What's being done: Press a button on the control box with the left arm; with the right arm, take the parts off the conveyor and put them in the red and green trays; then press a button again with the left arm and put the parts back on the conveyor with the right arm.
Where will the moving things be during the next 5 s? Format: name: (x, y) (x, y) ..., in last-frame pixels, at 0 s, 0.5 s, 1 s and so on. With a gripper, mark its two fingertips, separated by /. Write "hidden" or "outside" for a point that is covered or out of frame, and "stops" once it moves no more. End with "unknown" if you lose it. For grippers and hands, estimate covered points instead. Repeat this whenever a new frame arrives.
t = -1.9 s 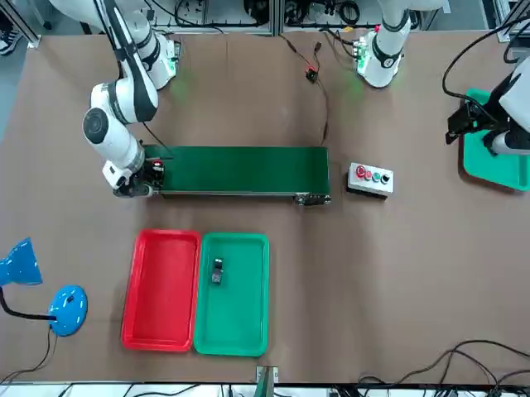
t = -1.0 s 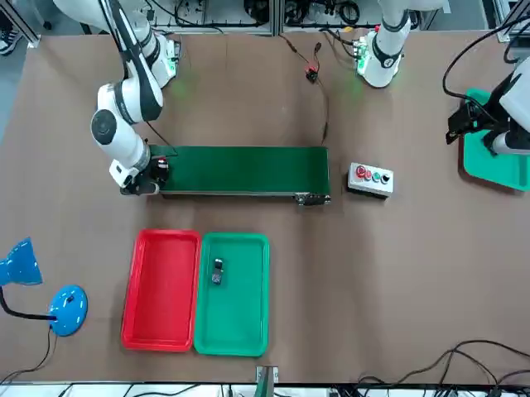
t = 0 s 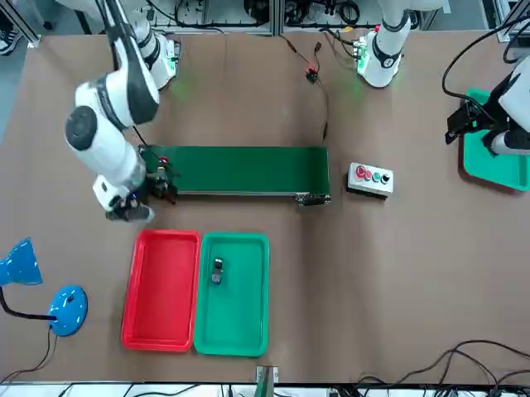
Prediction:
left gripper: (155, 193)/(175, 198) (186, 242)/(204, 249) (200, 261)/(218, 268) (205, 264)/(222, 271) (210, 265)/(227, 271) (212, 266)/(229, 272) (213, 268)/(230, 273) (214, 270)/(231, 275) stops

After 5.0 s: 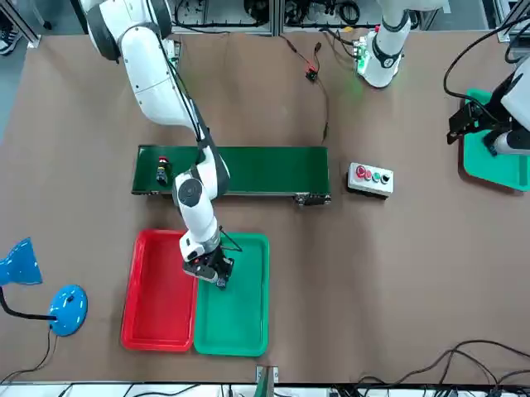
green-capped push button part: (223, 275) (223, 273) (219, 249) (235, 202) (253, 179) (264, 169) stops
left gripper: (218, 271)/(229, 275) (218, 270)/(229, 273) (214, 247)/(226, 251) (230, 201)/(242, 204) (248, 178)/(260, 181) (259, 168)/(270, 171) (259, 170)/(271, 173) (259, 171)/(273, 174) (256, 178)/(273, 181) (232, 206)/(251, 211) (158, 216)/(180, 224)

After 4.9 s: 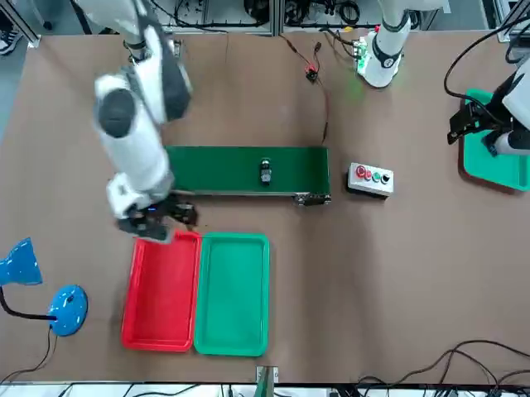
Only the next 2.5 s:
left gripper: (171, 218)/(194, 226) (105, 207)/(126, 219) (70, 184)/(86, 197) (51, 164)/(64, 176) (50, 156)/(63, 167) (51, 154)/(63, 165)

